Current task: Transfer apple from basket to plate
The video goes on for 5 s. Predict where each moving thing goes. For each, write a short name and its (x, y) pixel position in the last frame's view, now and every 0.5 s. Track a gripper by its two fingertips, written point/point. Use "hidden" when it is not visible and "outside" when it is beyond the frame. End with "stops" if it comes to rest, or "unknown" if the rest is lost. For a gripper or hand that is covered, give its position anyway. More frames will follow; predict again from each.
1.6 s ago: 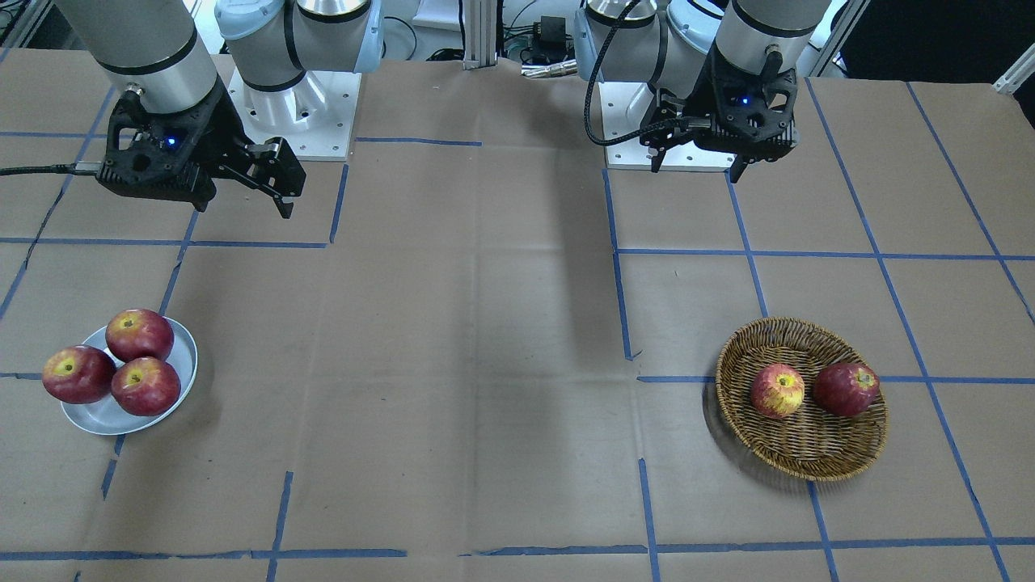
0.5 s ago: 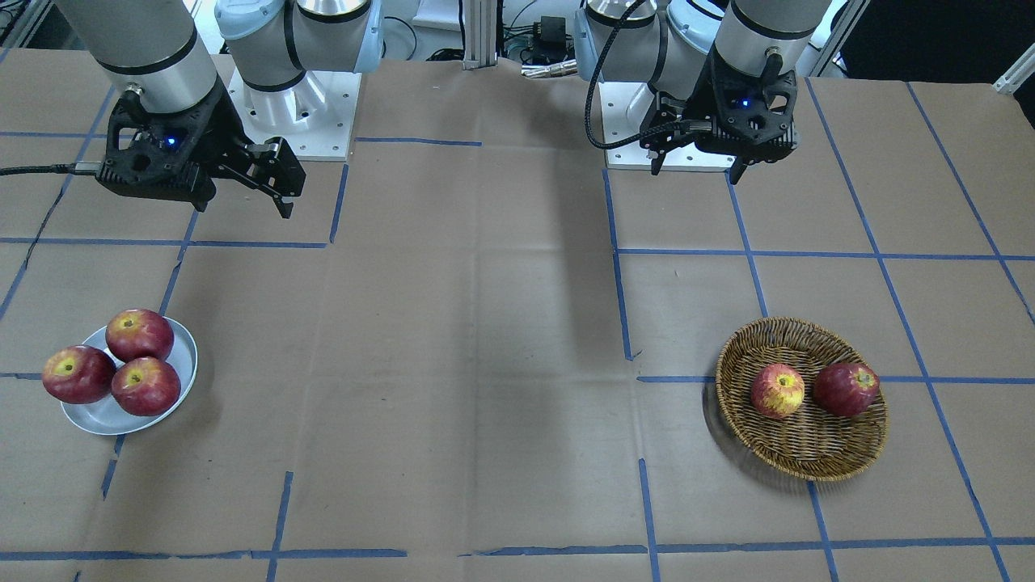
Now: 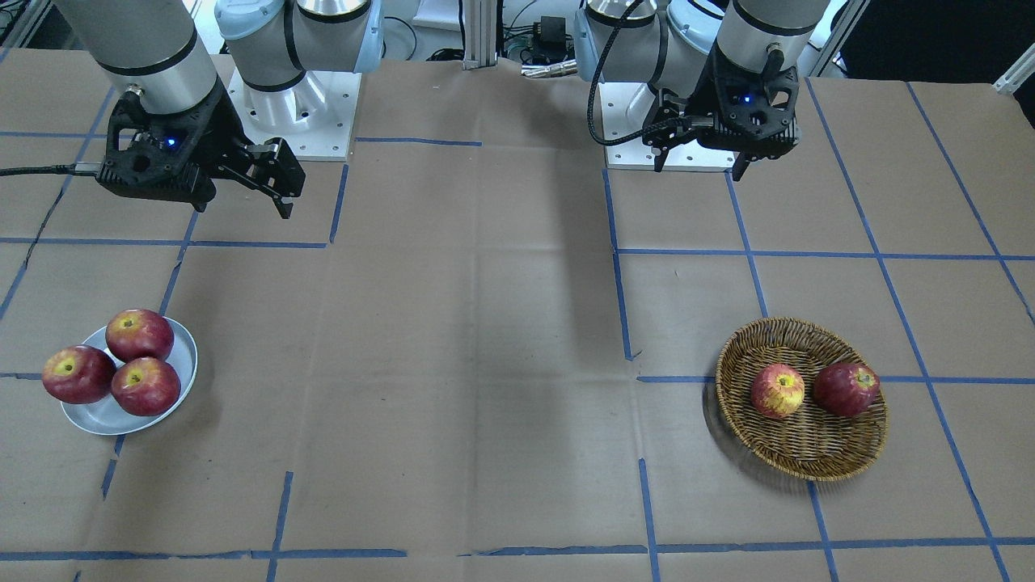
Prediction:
red-yellow apple: (778, 390) (778, 390) (778, 390) (778, 390) (778, 390) (778, 390) (779, 392) (779, 394) (759, 383) (643, 378) (526, 374)
robot's left gripper: (730, 177)/(659, 169) (745, 187)/(676, 178) (788, 235)/(721, 222) (814, 328)/(750, 311) (823, 384)/(762, 367) (807, 396)/(750, 381) (798, 397)/(747, 384) (794, 399)/(758, 390) (765, 383)/(727, 379) (619, 367)/(580, 369) (512, 376)/(475, 376)

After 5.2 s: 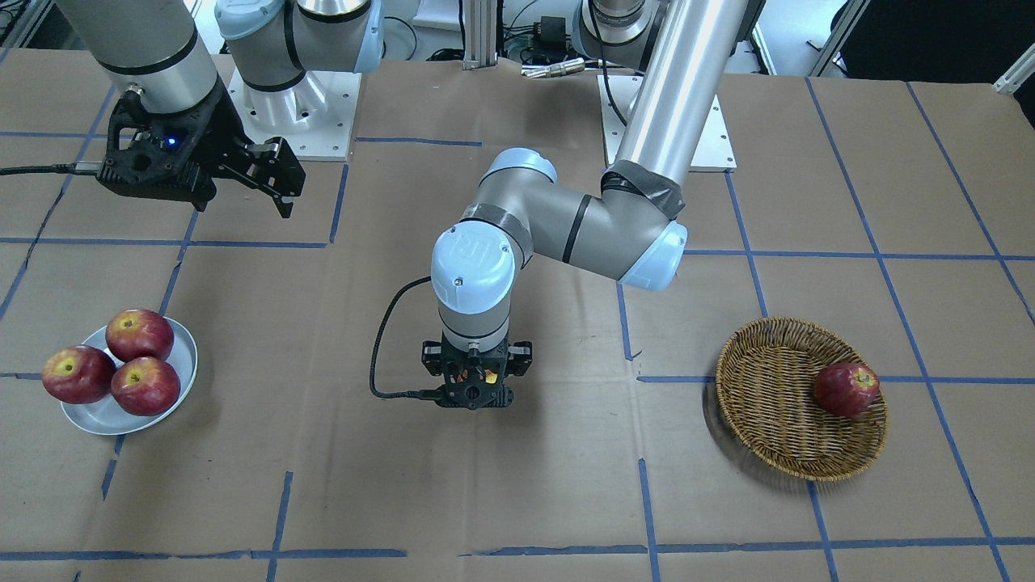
robot's left gripper: (498, 379)/(461, 379) (485, 383)/(449, 382) (488, 383)/(447, 381) (500, 375)/(438, 372) (581, 308)/(507, 300) (692, 211)/(613, 201) (712, 182)/(631, 171) (713, 180)/(632, 170) (711, 181)/(630, 170) stops
robot's right gripper: (286, 212)/(209, 206) (286, 212)/(209, 206) (286, 212)/(209, 206) (286, 212)/(210, 206) (286, 213)/(210, 207) (319, 244)/(243, 240) (436, 308)/(366, 302) (502, 360)/(437, 353) (503, 383)/(443, 377) (497, 385)/(441, 379) (493, 394)/(448, 390)

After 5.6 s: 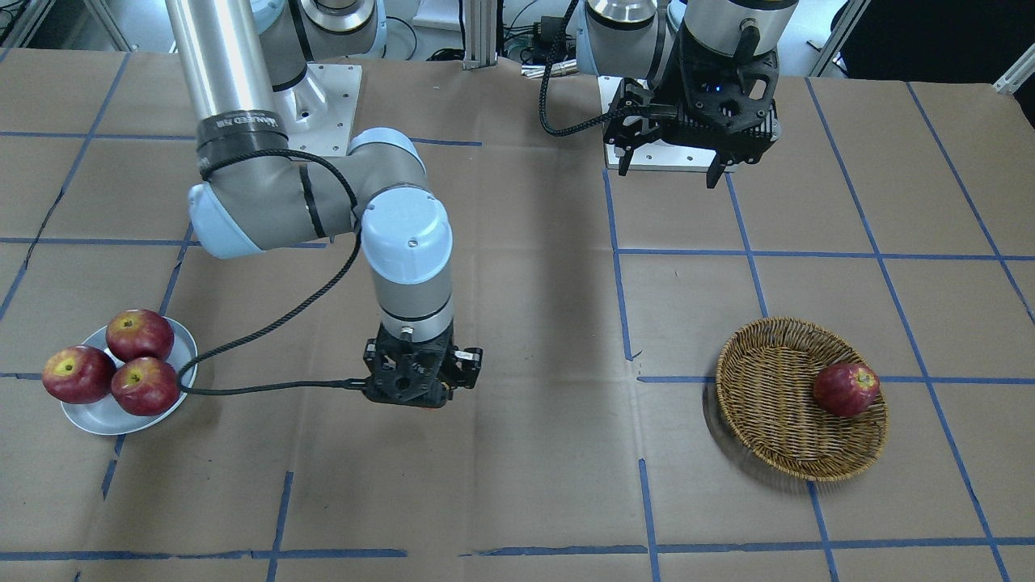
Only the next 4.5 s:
red-yellow apple: hidden hidden (125, 350) (108, 344) (92, 339) (91, 341) stops
robot's right gripper: (451, 391)/(411, 387) (298, 384)/(252, 383) (156, 357)/(109, 361) (124, 337)/(80, 342) (119, 344)/(75, 348) (123, 349)/(79, 353) (130, 351)/(67, 357) (129, 354)/(50, 364) (178, 318)/(88, 333) (260, 248)/(177, 253)

